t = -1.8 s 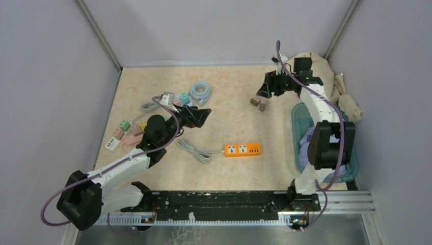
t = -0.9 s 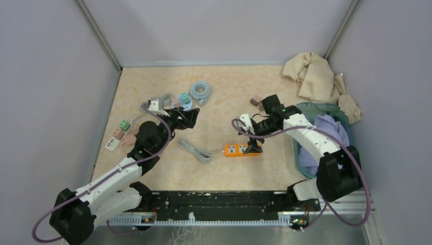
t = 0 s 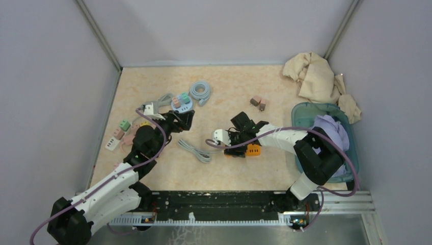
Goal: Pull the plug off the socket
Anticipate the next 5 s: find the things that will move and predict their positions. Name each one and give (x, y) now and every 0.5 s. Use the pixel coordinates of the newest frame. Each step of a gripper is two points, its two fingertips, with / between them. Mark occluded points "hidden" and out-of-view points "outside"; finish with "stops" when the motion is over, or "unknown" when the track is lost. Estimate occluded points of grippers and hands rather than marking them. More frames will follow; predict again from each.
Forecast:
orange power strip: (242, 150) (245, 144) (253, 130) (266, 109) (275, 101) (280, 106) stops
bundled grey cord: (195, 151) (198, 145) (211, 127) (236, 101) (250, 84) (255, 77) stops
robot's left gripper: (178, 110)/(192, 110) (176, 110)/(191, 110) (177, 111)/(192, 110) (177, 111)/(192, 111) (177, 112)/(192, 111) (179, 113)/(195, 112) (181, 106)/(198, 106) (183, 92)/(199, 92) (169, 92)/(185, 89) (164, 96)/(178, 91) (168, 98)/(181, 93)
robot's right gripper: (233, 156)/(233, 145) (233, 152)/(234, 143) (242, 134)/(246, 127) (258, 103)/(263, 96) (268, 95)/(275, 90) (272, 100)/(280, 97) (271, 99)/(282, 97) (269, 88)/(280, 84) (262, 91)/(270, 86) (260, 94)/(268, 90) (260, 93)/(267, 90)

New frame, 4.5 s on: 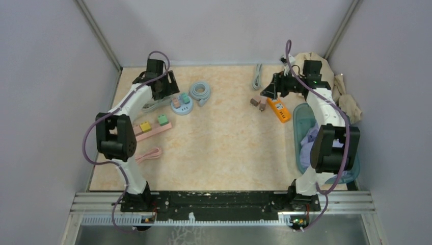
round light blue socket: (182, 105) (182, 105) (182, 105) (186, 111) (191, 118) (202, 129) (210, 139) (216, 147) stops
teal plug: (185, 98) (185, 98) (185, 98) (189, 104) (195, 111) (206, 124) (214, 135) (220, 143) (220, 143) (220, 143) hidden
pink plug: (176, 102) (176, 102) (176, 104) (180, 109) (185, 115) hidden hidden hidden (210, 142) stops
coiled light blue cord: (200, 91) (200, 91) (200, 91) (204, 93) (209, 95) (222, 104) (232, 115) (241, 123) (242, 123) (242, 123) hidden
robot's left gripper: (164, 96)/(178, 91) (168, 99)/(181, 94) (171, 101)/(177, 99) (173, 101)/(176, 100) (178, 110)/(183, 109) (199, 127)/(203, 127) (207, 137)/(211, 139) (205, 134)/(217, 138) (190, 133)/(205, 144) (188, 136)/(202, 148) (190, 138)/(202, 149)
robot's right gripper: (260, 93)/(268, 90) (260, 93)/(267, 90) (260, 95)/(267, 91) (260, 95)/(267, 91) (259, 96)/(266, 92) (254, 112)/(257, 102) (234, 151)/(233, 136) (231, 149)/(230, 133) (225, 155)/(226, 137) (217, 148)/(219, 132) (218, 148)/(219, 140)

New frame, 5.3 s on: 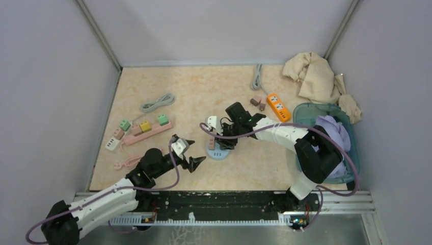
round light blue socket: (218, 149) (227, 150) (228, 151) stops
teal plug: (222, 145) (231, 144) (232, 145) (232, 146) (232, 147) (232, 147) (233, 147) (233, 146) (235, 146) (239, 136) (245, 125)
pink plug: (212, 144) (222, 148) stops
robot's left gripper: (195, 142)/(206, 157) (211, 149)/(216, 165) (220, 142)/(225, 157) (225, 143)/(227, 152) stops
robot's right gripper: (221, 147)/(222, 140) (232, 150)/(230, 142) (233, 151)/(230, 143) (233, 151)/(230, 143) (233, 152)/(230, 144) (233, 152)/(230, 144) (233, 151)/(231, 143) (232, 152)/(230, 144) (235, 151)/(233, 143) (234, 142)/(232, 135) (243, 124)/(245, 119)

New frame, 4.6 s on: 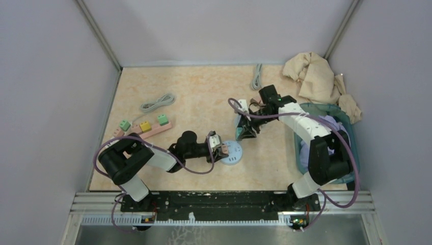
teal plug: (240, 132) (247, 123) (253, 118) (259, 116) (262, 110) (264, 110) (263, 111) (262, 112) (260, 114) hidden (261, 113)
robot's left gripper: (226, 146)/(228, 154) (227, 146)/(229, 154) (226, 146)/(229, 153) (225, 145)/(229, 152) (224, 144)/(229, 149) (222, 145)/(227, 149) (223, 145)/(228, 149) (224, 145)/(230, 150) (226, 145)/(231, 150) (222, 144)/(234, 154) (213, 141)/(225, 151)
robot's right gripper: (238, 138)/(237, 130) (244, 121)/(247, 116) (249, 118)/(252, 114) (255, 116)/(260, 112) (260, 107)/(266, 103) (265, 106)/(271, 103) (261, 112)/(268, 110) (260, 114)/(269, 111) (258, 107)/(267, 102) (249, 116)/(255, 106) (246, 133)/(249, 114)

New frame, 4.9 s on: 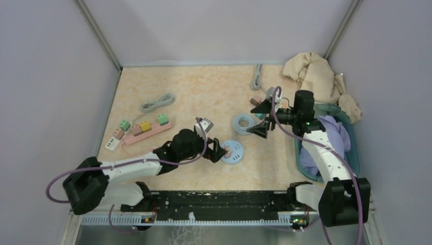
round light blue socket: (232, 152) (232, 152) (231, 153) (232, 155) (234, 157) (236, 161) (237, 163) (238, 164) stops
pink plug: (227, 152) (226, 152) (227, 152) (229, 155) (231, 158) (233, 161) hidden hidden (234, 167) stops
coiled light blue cord: (244, 125) (244, 125) (244, 125) (244, 125) (243, 126) (241, 129) (239, 131) stops
robot's left gripper: (214, 142)/(227, 151) (203, 149)/(214, 158) (202, 158)/(212, 165) (203, 156)/(212, 165) (207, 154)/(215, 169) (212, 155)/(221, 164) (221, 158)/(225, 159) (235, 157)/(236, 157) (235, 162)/(235, 162) stops
robot's right gripper: (246, 129)/(251, 111) (239, 153)/(234, 131) (232, 162)/(224, 145) (228, 158)/(222, 146) (226, 157)/(223, 150) (237, 168)/(230, 162) (238, 170)/(231, 165) (238, 171)/(232, 165) (237, 171)/(231, 166) (238, 171)/(231, 165) (234, 172)/(228, 166)

